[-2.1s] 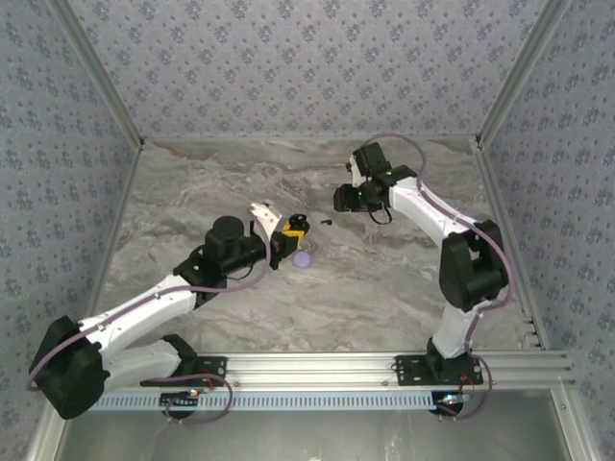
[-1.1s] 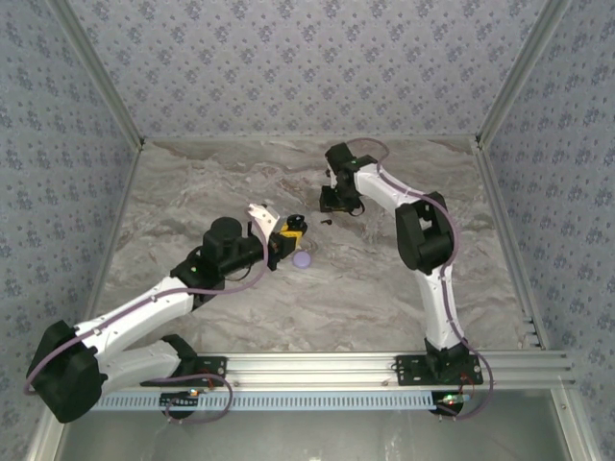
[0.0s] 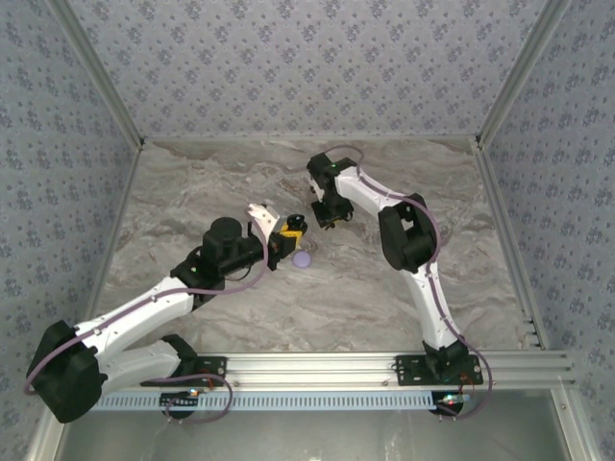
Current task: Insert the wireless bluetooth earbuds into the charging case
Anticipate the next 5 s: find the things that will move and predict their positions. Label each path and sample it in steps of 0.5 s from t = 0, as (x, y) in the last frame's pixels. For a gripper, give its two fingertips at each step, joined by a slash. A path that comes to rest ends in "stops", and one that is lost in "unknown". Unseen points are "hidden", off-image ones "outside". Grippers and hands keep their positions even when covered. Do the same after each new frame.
black earbud: (329, 226) (332, 228) (332, 228) (332, 228) (332, 228) (335, 231) (342, 236) (350, 241) stops
robot's right gripper: (326, 224)/(334, 221) (329, 224)/(340, 220) (329, 220)/(340, 219) (329, 222)/(340, 222) (329, 223)/(339, 223) (330, 225)/(339, 225) (332, 225)/(339, 225) (349, 234)/(356, 235) (349, 240)/(360, 240) stops

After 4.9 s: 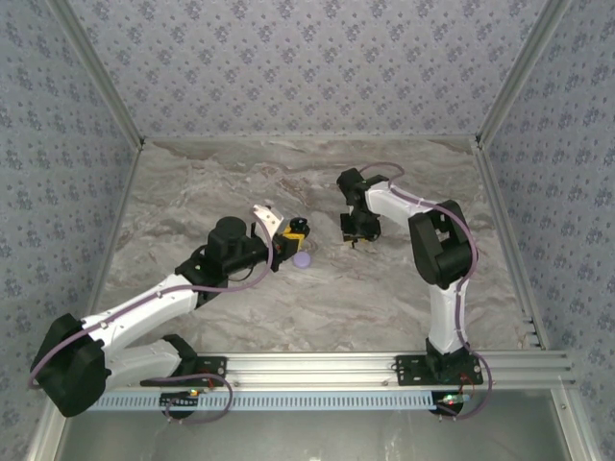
black round charging case: (299, 228) (299, 228) (299, 228) (299, 228) (303, 228) (306, 228) (310, 227) (318, 220) (323, 214) (324, 210) (324, 207)
black earbud: (353, 243) (353, 243) (354, 243) (355, 243) (349, 233) (342, 222) (336, 211) (328, 199) (326, 197) (326, 198) (323, 202)
robot's left gripper: (297, 233)/(301, 236) (297, 233)/(301, 236) (297, 233)/(301, 236) (298, 232)/(302, 235) (300, 235)/(304, 238) (303, 236)/(307, 238) (309, 231)/(313, 233) (318, 225)/(321, 227) (322, 218)/(326, 221) (324, 214)/(327, 216) (324, 211)/(327, 213)
robot's right gripper: (351, 239)/(361, 239) (351, 239)/(360, 239) (352, 240)/(360, 240) (354, 239)/(360, 239) (350, 230)/(356, 232) (344, 218)/(350, 220) (335, 206)/(340, 208) (327, 192)/(332, 192) (325, 189)/(330, 189) (325, 191)/(329, 190) (323, 194)/(327, 193)

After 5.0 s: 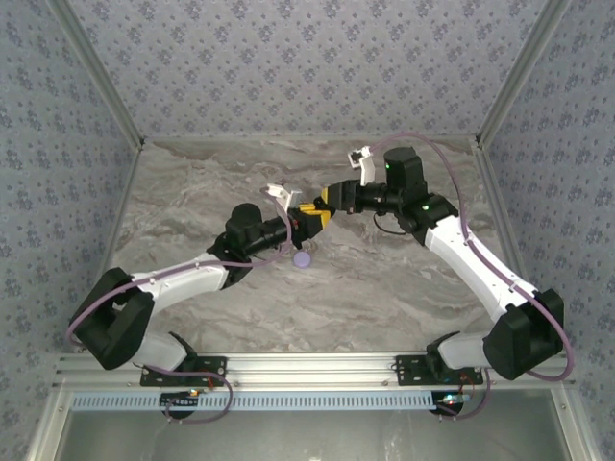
black round charging case: (324, 207) (324, 207) (324, 208) (324, 209) (324, 211) (323, 213) (323, 216) (324, 219) stops
black earbud: (323, 202) (322, 204) hidden hidden hidden hidden (324, 214) (326, 218) (329, 219) (329, 219) hidden
robot's left gripper: (324, 211)/(327, 213) (324, 210)/(327, 213) (324, 212)/(327, 215) (324, 213)/(327, 215) (324, 215)/(327, 218) (326, 217)/(328, 220) (321, 220)/(324, 224) (324, 226)/(326, 231) stops
robot's right gripper: (322, 194)/(327, 193) (322, 196)/(326, 195) (321, 200)/(327, 198) (320, 202)/(327, 200) (318, 206)/(328, 202) (315, 209)/(326, 204) (330, 198)/(342, 194) (343, 206)/(348, 205) (336, 209)/(339, 208) stops

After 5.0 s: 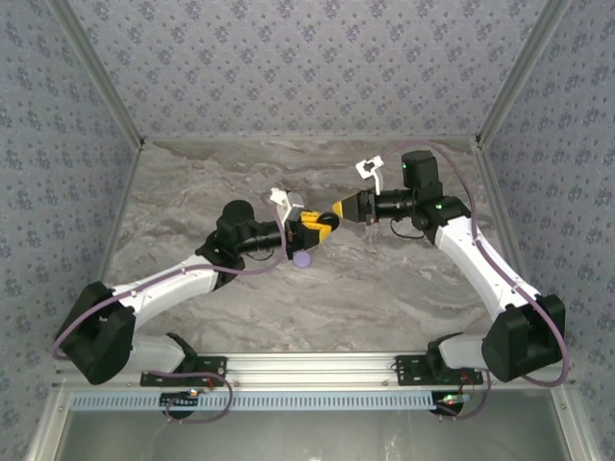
black round charging case: (328, 222) (323, 219) (298, 206) (306, 207) (312, 204) stops
robot's left gripper: (327, 223)/(328, 227) (317, 220)/(320, 223) (293, 210)/(298, 211) (306, 211)/(310, 211) (312, 205)/(316, 204) (310, 205)/(318, 204) (301, 199)/(314, 198) (276, 200)/(291, 200) (273, 238)/(283, 237) (288, 250)/(292, 250) (290, 253)/(293, 253)
robot's right gripper: (333, 208)/(335, 207) (343, 207)/(348, 206) (354, 208)/(360, 207) (356, 210)/(362, 210) (356, 212)/(363, 212) (357, 214)/(363, 213) (358, 219)/(366, 218) (350, 227)/(359, 227) (324, 251)/(331, 250) (315, 258)/(319, 258) (310, 254)/(314, 254)

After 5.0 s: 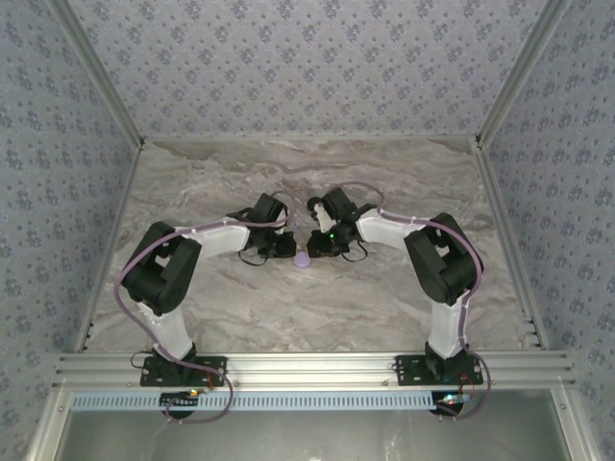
purple round charging case: (302, 259) (302, 260) (303, 260) (303, 260) (303, 262) (304, 267) (306, 269) stops
robot's left gripper: (290, 253)/(293, 252) (289, 262)/(291, 261) (285, 259)/(289, 259) (291, 248)/(294, 248) (294, 251)/(296, 251) (294, 257)/(296, 257) (291, 266)/(294, 266) (293, 255)/(296, 255) (294, 259)/(297, 259) (294, 261)/(296, 261) (292, 265)/(295, 265)
robot's right gripper: (310, 254)/(315, 254) (306, 250)/(310, 250) (314, 246)/(319, 246) (316, 258)/(320, 258) (313, 260)/(317, 260) (309, 256)/(313, 256) (310, 252)/(314, 252) (322, 260)/(326, 260) (315, 269)/(319, 268) (312, 266)/(316, 266) (307, 257)/(311, 257)

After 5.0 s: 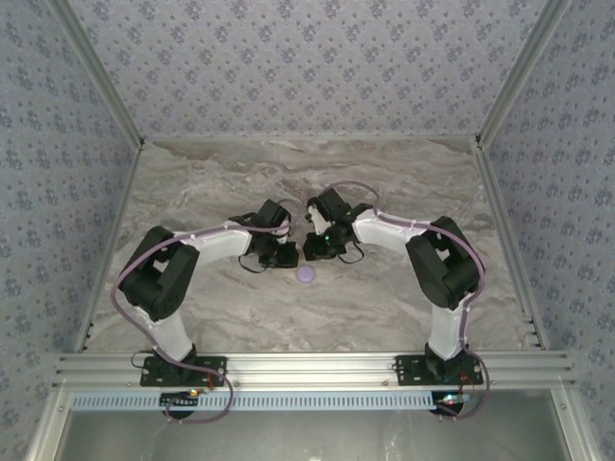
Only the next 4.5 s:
robot's left gripper: (292, 265)/(295, 265) (283, 266)/(290, 265) (290, 279)/(301, 276) (296, 280)/(305, 276) (298, 274)/(306, 271) (300, 269)/(308, 267) (303, 265)/(312, 262) (296, 265)/(307, 262) (293, 272)/(305, 268) (297, 271)/(307, 267)
robot's right gripper: (307, 257)/(311, 257) (314, 255)/(322, 255) (309, 260)/(318, 259) (310, 265)/(316, 264) (313, 270)/(318, 270) (315, 271)/(321, 270) (322, 267)/(329, 267) (320, 264)/(327, 265) stops

